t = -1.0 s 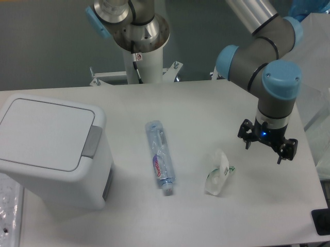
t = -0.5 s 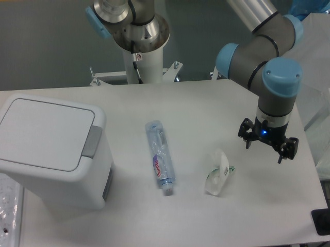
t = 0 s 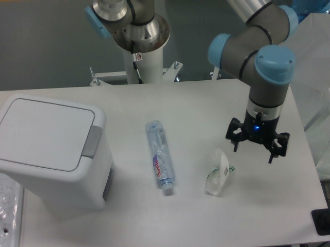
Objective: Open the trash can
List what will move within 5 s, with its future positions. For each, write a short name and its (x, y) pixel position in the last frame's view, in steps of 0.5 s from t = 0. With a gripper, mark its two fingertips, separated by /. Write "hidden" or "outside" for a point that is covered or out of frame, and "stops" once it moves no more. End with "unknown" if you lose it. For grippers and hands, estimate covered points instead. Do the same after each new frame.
white trash can lid: (45, 134) (45, 134) (45, 134) (45, 134) (45, 134) (43, 132) (21, 114) (7, 109) (7, 112) stops
gripper: (270, 159)/(238, 149) (241, 170)/(205, 165) (211, 174)/(171, 166) (173, 166)/(132, 154) (143, 158)/(105, 144) (138, 157)/(101, 143) (132, 161)/(96, 146) (130, 162)/(94, 147) (136, 161)/(98, 146) (209, 159)/(171, 149) (264, 156)/(228, 148)

